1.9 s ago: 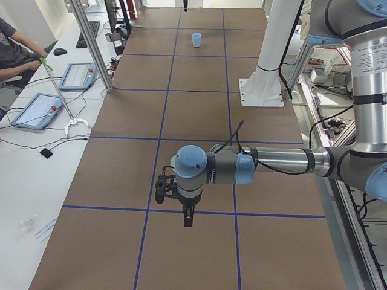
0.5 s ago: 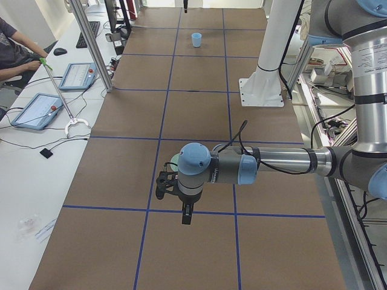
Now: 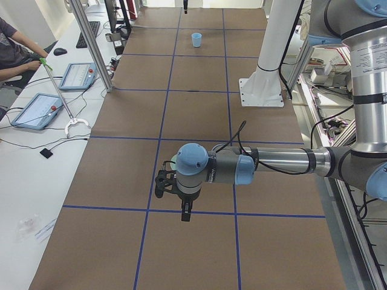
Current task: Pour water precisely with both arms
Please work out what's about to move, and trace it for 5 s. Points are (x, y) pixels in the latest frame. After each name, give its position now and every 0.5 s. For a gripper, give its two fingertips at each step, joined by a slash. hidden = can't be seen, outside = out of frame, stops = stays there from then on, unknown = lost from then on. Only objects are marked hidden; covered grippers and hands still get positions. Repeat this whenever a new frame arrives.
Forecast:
robot's left gripper: (185, 215)/(188, 192) (179, 199)/(182, 179) (176, 185)/(179, 167) (175, 181)/(179, 165) (177, 181)/(181, 165) (176, 181)/(180, 166) (177, 183)/(181, 169) (179, 182)/(182, 170) (181, 177)/(182, 174) (181, 172)/(181, 172) (181, 155)/(181, 154)

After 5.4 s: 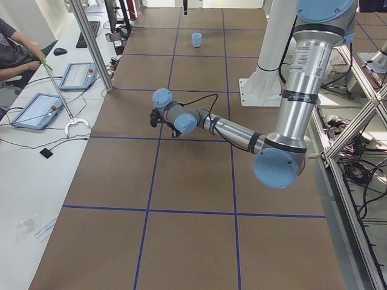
robot's left gripper: (181, 128)/(181, 128) (189, 99)/(189, 98) (191, 87)/(191, 87) (190, 87)/(190, 87) (191, 89)/(191, 88) (192, 90)/(192, 90) (192, 91)/(192, 90) (192, 93)/(192, 83) (194, 95)/(194, 83) (195, 98)/(195, 87) (195, 99)/(195, 88)
robot's right gripper: (186, 16)/(186, 11) (186, 16)/(186, 11) (186, 16)/(186, 11) (187, 16)/(186, 11) (187, 16)/(186, 12) (187, 16)/(187, 12) (187, 17)/(187, 12) (187, 17)/(186, 12) (188, 21)/(188, 18) (192, 27)/(192, 24) (192, 27)/(192, 24)

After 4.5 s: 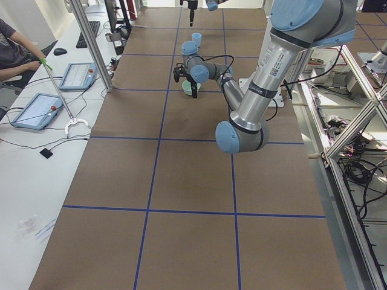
robot's right gripper: (192, 27)/(192, 24) (192, 27)/(192, 24) (191, 28)/(193, 25) (191, 29)/(195, 26) (193, 26)/(195, 24) (195, 25)/(194, 23) (197, 26)/(193, 25) (197, 24)/(192, 23) (199, 27)/(195, 25) (205, 29)/(199, 27) (205, 31)/(198, 28)

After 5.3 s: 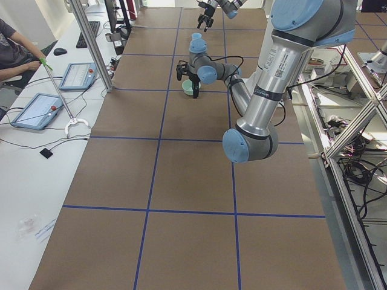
robot's right gripper: (205, 33)/(199, 29) (204, 35)/(198, 32) (204, 37)/(198, 34) (203, 38)/(197, 34) (202, 40)/(196, 36) (201, 43)/(195, 38) (200, 42)/(194, 38) (200, 42)/(194, 38) (199, 42)/(194, 39) (198, 43)/(194, 39) (196, 45)/(191, 42)

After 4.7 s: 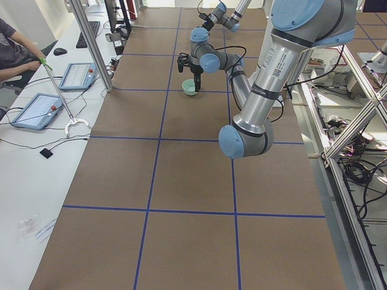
light blue cup: hidden hidden hidden hidden (194, 56) (196, 60) (198, 64) (197, 66) (196, 68) stops
robot's left gripper: (196, 92)/(196, 81) (191, 96)/(191, 85) (181, 106)/(182, 95) (172, 116)/(175, 106) (169, 121)/(173, 111) (166, 128)/(170, 118) (163, 132)/(167, 122) stops
robot's right gripper: (198, 43)/(193, 40) (194, 47)/(189, 43) (191, 50)/(186, 46) (194, 57)/(189, 52) (200, 65)/(194, 59) (203, 70)/(196, 63) (204, 73)/(197, 66) (203, 73)/(196, 67) (201, 75)/(194, 68) stops

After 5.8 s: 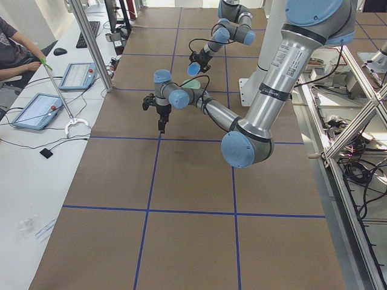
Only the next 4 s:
light blue cup: (193, 69) (193, 69) (193, 68) (193, 68) (193, 68) (192, 68) (191, 68) (189, 61) (186, 53)
robot's right gripper: (199, 75)/(192, 68) (199, 75)/(192, 68) (199, 74)/(192, 68) (199, 74)/(191, 67) (198, 74)/(191, 67) (198, 75)/(191, 68) (196, 73)/(189, 66) (194, 67)/(188, 59) (190, 59)/(185, 53)

